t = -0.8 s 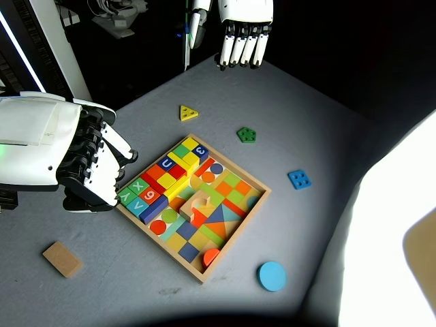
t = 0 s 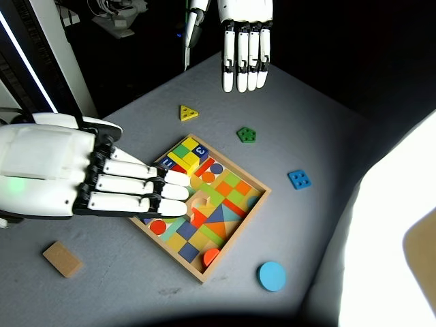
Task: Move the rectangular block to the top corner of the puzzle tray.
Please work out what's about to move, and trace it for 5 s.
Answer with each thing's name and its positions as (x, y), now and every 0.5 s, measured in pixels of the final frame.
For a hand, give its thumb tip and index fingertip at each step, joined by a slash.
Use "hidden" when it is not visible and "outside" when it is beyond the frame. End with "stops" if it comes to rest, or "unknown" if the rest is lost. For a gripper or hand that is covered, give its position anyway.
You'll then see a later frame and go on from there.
left robot hand: (121, 134)/(170, 177) (145, 149)/(196, 185) (159, 157)/(208, 191) (168, 158)/(214, 194) (173, 158)/(219, 193) (172, 160)/(216, 194) (172, 163)/(214, 197) (172, 169)/(212, 205) (173, 190)/(208, 225) (174, 203)/(207, 238) (177, 208)/(208, 244)

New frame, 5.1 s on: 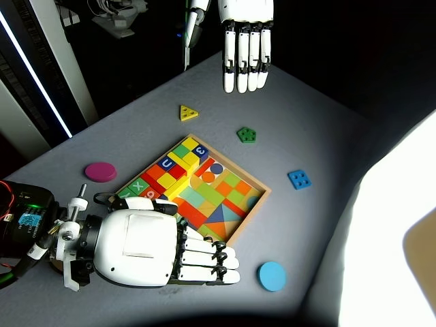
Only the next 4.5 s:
left robot hand: (177, 208)/(208, 244) (176, 209)/(207, 244) (176, 208)/(207, 243) (175, 204)/(207, 240) (176, 203)/(208, 238) (177, 205)/(209, 239) (178, 207)/(211, 240) (152, 191)/(181, 229) (127, 174)/(150, 217) (112, 164)/(131, 211)
right robot hand: (188, 46)/(228, 92) (188, 46)/(228, 92) (188, 46)/(228, 92) (188, 46)/(228, 92) (188, 46)/(228, 92) (189, 46)/(228, 92) (189, 46)/(228, 92) (190, 47)/(225, 87) (191, 48)/(222, 83) (191, 48)/(220, 80)

